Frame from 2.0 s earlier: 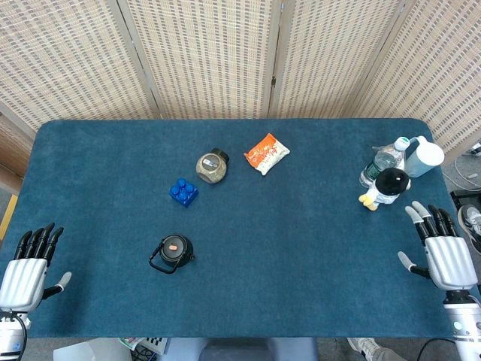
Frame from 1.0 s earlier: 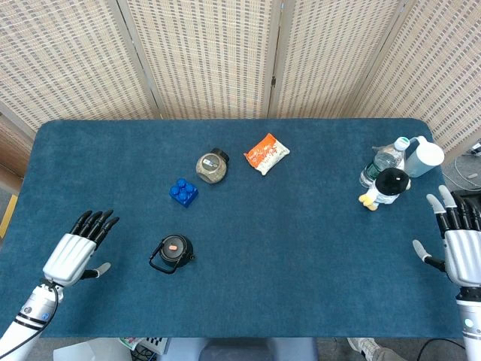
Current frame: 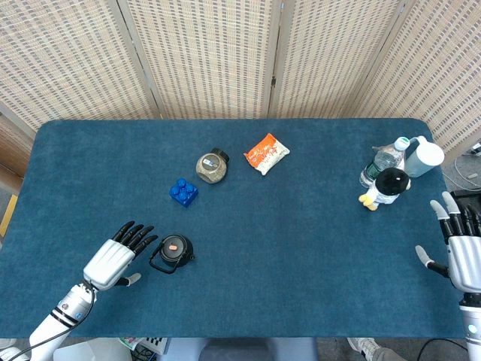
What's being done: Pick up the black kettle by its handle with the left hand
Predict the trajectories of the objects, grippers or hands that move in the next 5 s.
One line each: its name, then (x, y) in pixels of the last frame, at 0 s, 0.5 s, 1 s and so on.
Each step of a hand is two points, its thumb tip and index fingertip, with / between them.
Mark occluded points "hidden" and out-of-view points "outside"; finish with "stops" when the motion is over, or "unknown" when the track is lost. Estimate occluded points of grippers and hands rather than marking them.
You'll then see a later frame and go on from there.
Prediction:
left robot hand: (139, 275)/(157, 237) (153, 275)/(174, 238) (152, 261)/(171, 223) (146, 257)/(162, 222) (146, 269)/(159, 244) (154, 273)/(162, 249) (157, 275)/(166, 253) (160, 275)/(168, 254) (162, 277)/(169, 256) (162, 279)/(171, 259) (163, 281)/(171, 261)
right robot hand: (417, 247)/(432, 202) (419, 250)/(434, 204) (422, 250)/(437, 205) (421, 250)/(437, 205) (422, 239)/(438, 193) (424, 243)/(440, 196) (429, 248)/(447, 202) (432, 250)/(451, 204) (436, 252)/(455, 206) (438, 254)/(459, 208) (438, 254)/(459, 209)

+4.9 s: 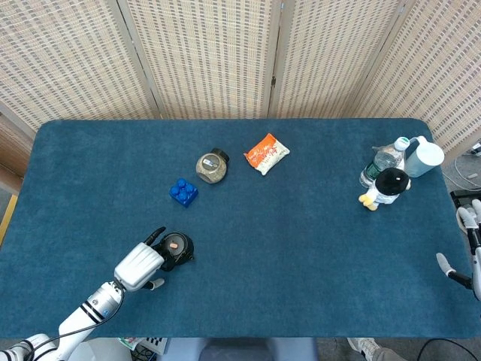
black kettle: (177, 249) (177, 251) (176, 252) (176, 254) (175, 258) (168, 260) (162, 261) (156, 252) (153, 250) (148, 245) (147, 244)
left robot hand: (163, 281)/(171, 260) (163, 284)/(172, 263) (164, 288)/(173, 266) (166, 289)/(174, 268) (170, 284)/(173, 263) (169, 274)/(165, 256) (168, 262)/(156, 252) (164, 246)/(150, 245) (157, 239)/(147, 242) stops

